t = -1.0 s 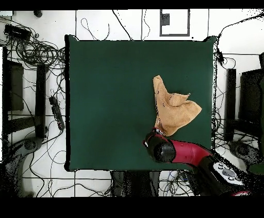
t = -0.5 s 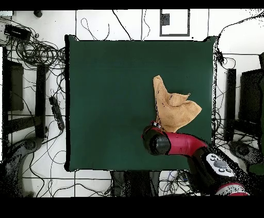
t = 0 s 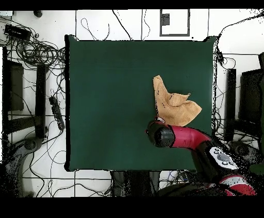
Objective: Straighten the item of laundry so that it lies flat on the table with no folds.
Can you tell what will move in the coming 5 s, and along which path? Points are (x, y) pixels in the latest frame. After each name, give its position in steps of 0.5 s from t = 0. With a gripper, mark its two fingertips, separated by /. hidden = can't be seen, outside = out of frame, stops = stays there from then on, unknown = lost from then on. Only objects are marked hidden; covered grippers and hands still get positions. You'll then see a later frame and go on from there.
tan towel: (174, 109) (174, 109) (175, 109) (177, 107) (178, 105) (179, 105) stops
gripper: (151, 127)/(156, 121) (152, 127)/(156, 121) (154, 127)/(158, 121) (160, 123)/(165, 117) (164, 119)/(170, 113) (166, 118)/(171, 112) (166, 118)/(172, 113) (166, 118)/(172, 112) (170, 113)/(170, 113) stops

